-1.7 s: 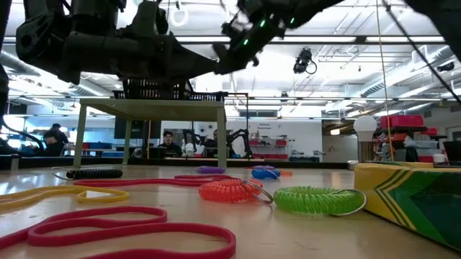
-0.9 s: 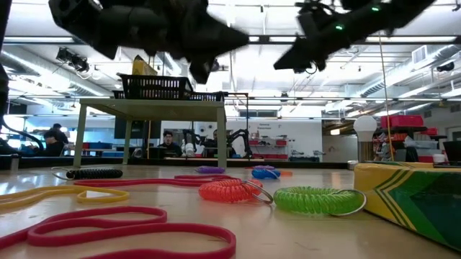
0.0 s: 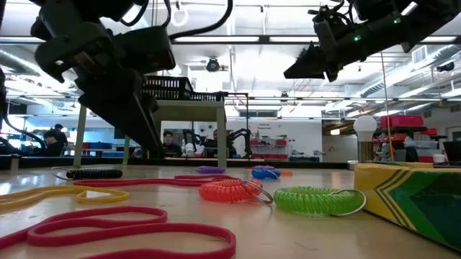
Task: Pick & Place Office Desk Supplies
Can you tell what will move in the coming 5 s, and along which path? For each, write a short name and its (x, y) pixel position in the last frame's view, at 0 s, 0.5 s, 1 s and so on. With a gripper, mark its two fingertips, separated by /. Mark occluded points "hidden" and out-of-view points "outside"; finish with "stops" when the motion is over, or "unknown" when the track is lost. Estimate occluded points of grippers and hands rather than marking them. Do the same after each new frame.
red rubber band: (144, 182) (144, 182) (144, 182) (145, 181) (146, 181) (146, 181) (150, 167) (167, 98) (179, 39) (179, 27) hidden
robot's left gripper: (160, 151)/(154, 148) (163, 154)/(160, 151) (159, 178)/(153, 184) (158, 167)/(157, 167) (169, 120)/(169, 119) (158, 178)/(158, 181) (154, 178)/(154, 178) (183, 72)/(183, 72) (192, 19)/(192, 19) (168, 48)/(168, 48) (153, 81)/(153, 81)

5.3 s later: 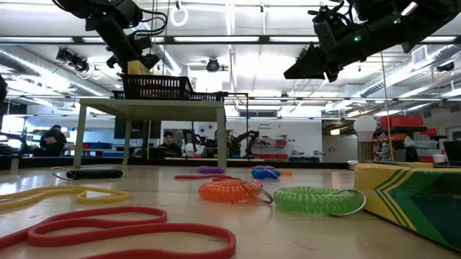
yellow and green crayon box: (396, 170) (396, 170) (396, 170) (396, 170) (396, 170) (396, 170) (396, 170) (396, 170) (396, 170) (394, 170) (347, 169)
robot's left gripper: (147, 85)/(149, 85) (148, 79)/(154, 80) (146, 53)/(150, 53) (174, 39)/(174, 39) (191, 56)/(191, 55) (222, 90)/(222, 90) (242, 118)/(243, 117) (248, 114)/(248, 114) stops
robot's right gripper: (284, 75)/(285, 76) (284, 75)/(285, 76) (284, 75)/(285, 76) (284, 75)/(285, 76) (283, 73)/(284, 73) (279, 56)/(280, 57) (282, 37)/(281, 41) (352, 80)/(353, 87) (396, 141)/(407, 140) (371, 164)/(372, 164) (332, 138)/(335, 139)

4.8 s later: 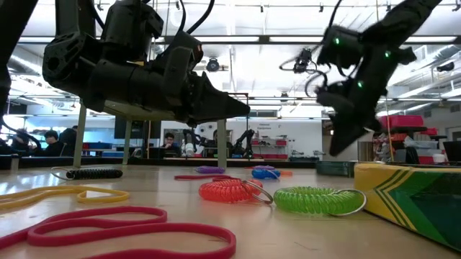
yellow and green crayon box: (351, 169) (341, 169) (341, 169) (341, 164) (340, 149) (307, 132) (283, 134) (275, 139) stops
robot's left gripper: (249, 111)/(249, 111) (249, 111)/(250, 111) (250, 111)/(250, 111) (251, 115)/(251, 114) (253, 102)/(253, 95) (249, 112)/(250, 102) (244, 125)/(247, 116) (244, 126)/(246, 117) (247, 116)/(249, 107) (244, 74)/(245, 65) (237, 77)/(243, 68)
robot's right gripper: (331, 155)/(332, 155) (342, 153)/(350, 155) (343, 163)/(349, 167) (342, 159)/(342, 159) (338, 129)/(338, 129) (309, 92)/(309, 91) (283, 110)/(283, 110) (282, 116)/(280, 109) (282, 96)/(279, 80) (327, 63)/(327, 62) (346, 114)/(347, 114)

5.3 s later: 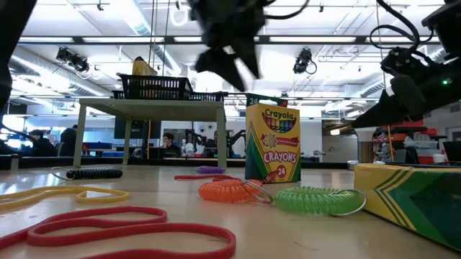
yellow and green crayon box: (273, 140) (273, 140) (273, 140) (272, 141) (256, 100) (224, 64) (190, 50) (172, 57) (158, 69) (153, 73) (153, 77)
robot's left gripper: (244, 91)/(259, 78) (267, 100)/(291, 83) (262, 109)/(284, 97) (263, 126)/(282, 120) (262, 99)/(269, 95) (198, 27)/(204, 24) (179, 34)/(185, 33) (162, 45)/(168, 44) (157, 58)/(163, 57) (151, 63)/(157, 63) (150, 68)/(157, 69)

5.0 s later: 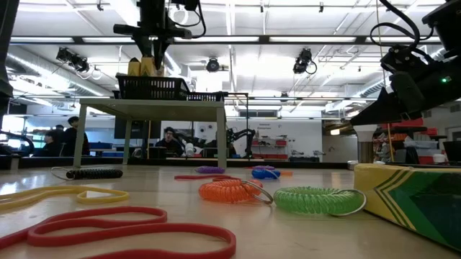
black coil keychain: (89, 173) (89, 173) (89, 173) (89, 173) (89, 173) (89, 173) (89, 173) (89, 173) (90, 172) (98, 164) (106, 157)
robot's left gripper: (150, 68)/(157, 69) (149, 71)/(157, 72) (147, 70)/(159, 72) (149, 65)/(160, 69) (168, 40)/(174, 42) (196, 44)/(196, 44) (217, 69)/(218, 67) (151, 95)/(151, 93) (95, 150)/(97, 148) (95, 171)/(96, 170) (100, 178)/(99, 178)
robot's right gripper: (351, 122)/(351, 122) (351, 122)/(351, 122) (351, 122)/(351, 122) (351, 122)/(351, 122) (349, 120)/(350, 120) (345, 111)/(345, 111) (343, 105)/(343, 105) (339, 108)/(339, 108) (335, 111)/(336, 111) stops

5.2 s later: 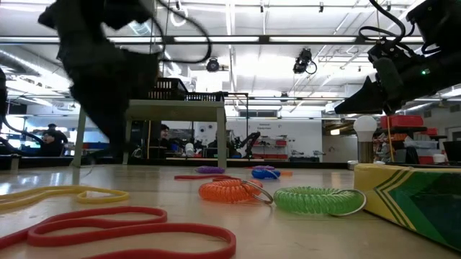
black coil keychain: (109, 154) (229, 39) (200, 73) (203, 94) hidden hidden hidden hidden hidden hidden hidden
orange rubber band: (270, 171) (270, 171) (270, 171) (270, 171) (270, 171) (270, 171) (270, 171) (270, 171) (271, 171) (268, 153) (258, 106)
robot's left gripper: (123, 152)/(123, 151) (232, 35)/(232, 35) (203, 68)/(204, 68) (199, 88)/(202, 89) (208, 55)/(211, 55) (225, 43)/(225, 43) (204, 61)/(204, 61) (199, 74)/(199, 73) (199, 75)/(199, 75) (203, 91)/(203, 87) (232, 103)/(238, 92)
robot's right gripper: (335, 110)/(335, 110) (335, 109)/(335, 109) (335, 109)/(335, 109) (334, 109)/(335, 109) (334, 108)/(335, 109) (333, 106)/(334, 106) (324, 102)/(324, 102) (295, 148)/(302, 152) (283, 170)/(288, 171) (284, 148)/(285, 148) (265, 93)/(265, 93)

